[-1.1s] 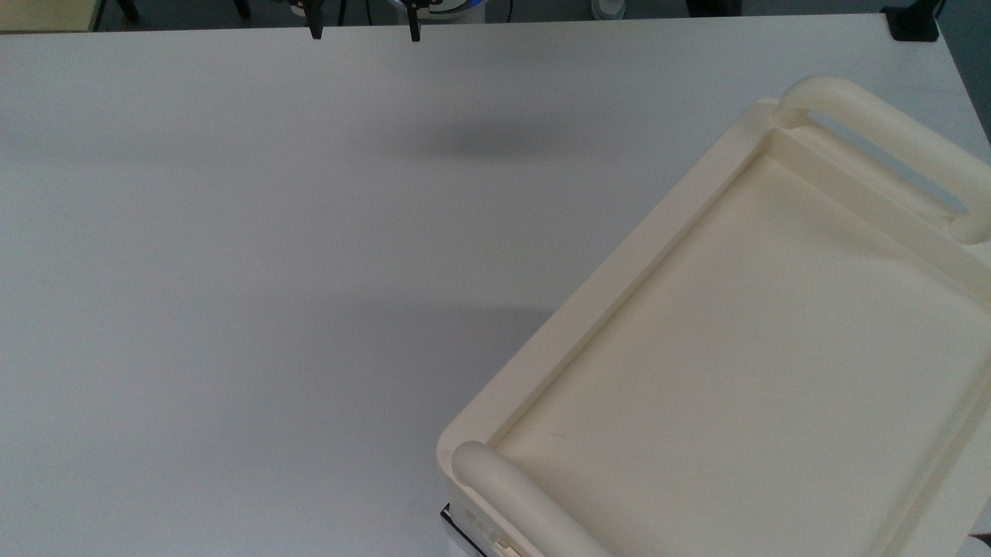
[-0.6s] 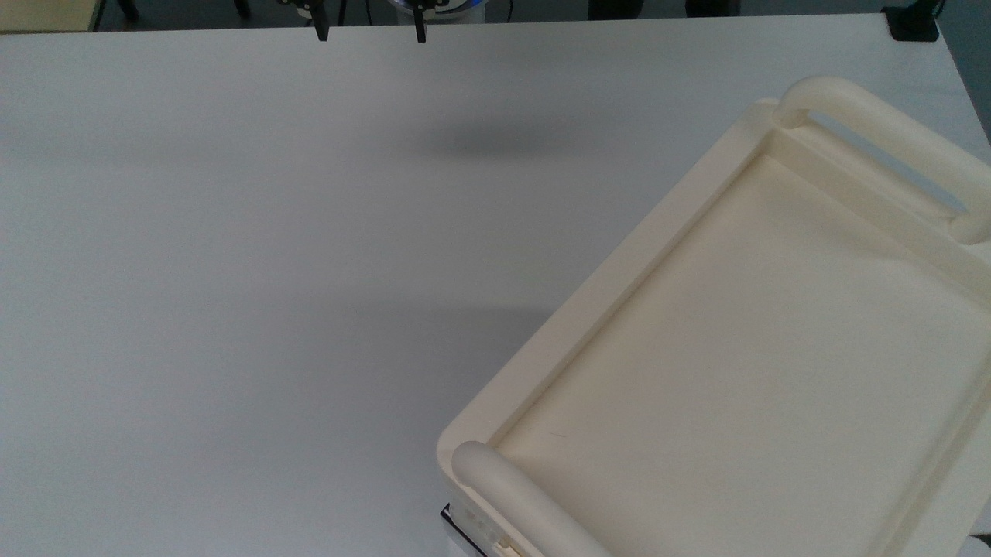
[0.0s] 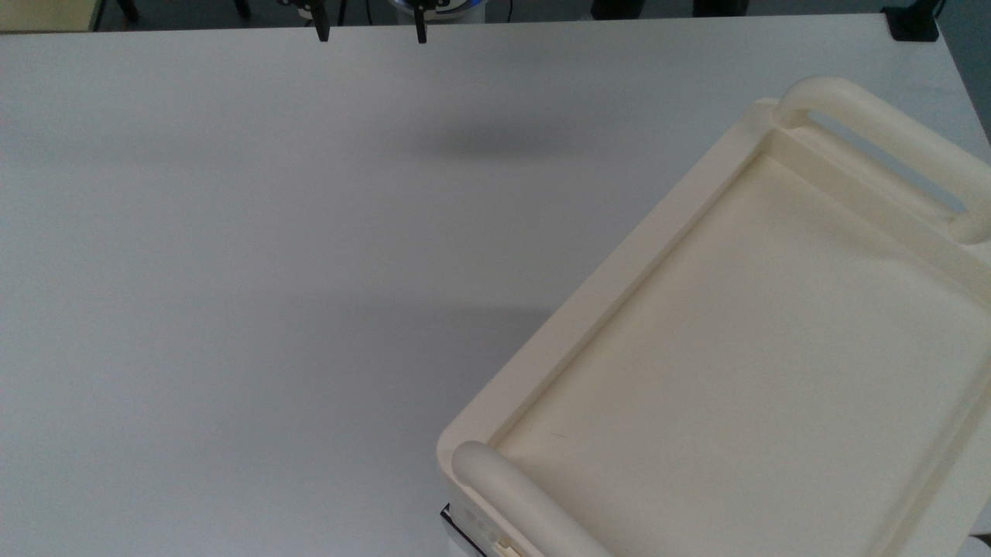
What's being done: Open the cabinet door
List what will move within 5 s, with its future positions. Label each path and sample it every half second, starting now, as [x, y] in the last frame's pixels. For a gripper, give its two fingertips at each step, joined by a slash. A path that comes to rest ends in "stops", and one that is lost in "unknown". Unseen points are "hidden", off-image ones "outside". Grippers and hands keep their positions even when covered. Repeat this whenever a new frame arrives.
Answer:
gripper: [333, 41]/[422, 43] [375, 72]/[460, 51] [422, 92]/[504, 58] [503, 120]/[550, 84] [544, 154]/[567, 133] [591, 192]/[611, 174] [620, 216]/[639, 199] [637, 216]/[656, 198] [652, 232]/[673, 215] [666, 231]/[676, 223] [666, 231]/[676, 223]

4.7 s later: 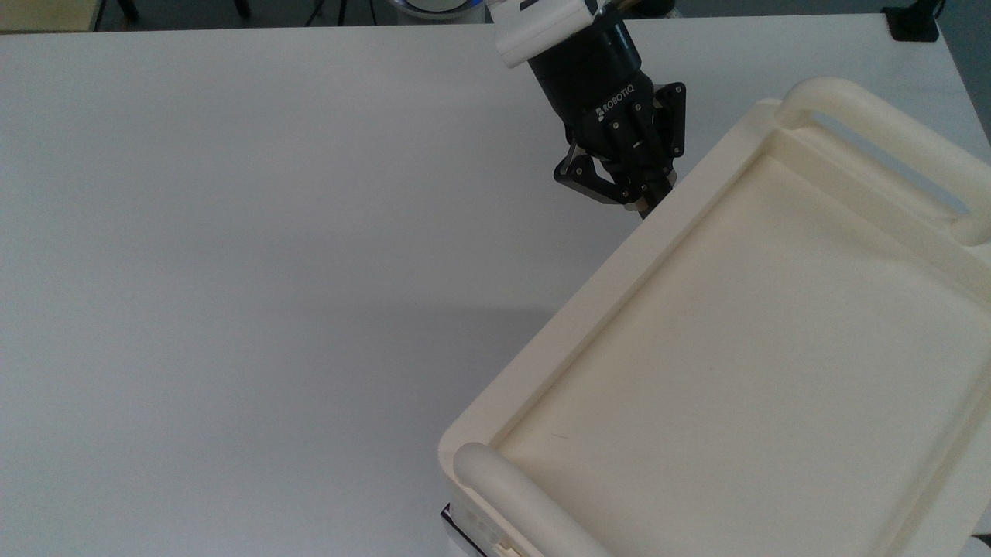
cream cabinet door with copper handle: hidden hidden [605, 291] [597, 287] [546, 275] [467, 269] [401, 285] [369, 303] [349, 316] stops
gripper: [666, 231]/[677, 223] [665, 231]/[676, 223] [661, 229]/[671, 221] [643, 219]/[653, 210] [558, 206]/[584, 184] [388, 197]/[438, 167] [239, 178]/[326, 137] [206, 145]/[292, 108] [197, 87]/[279, 49] [235, 65]/[322, 40] [314, 22]/[401, 3]

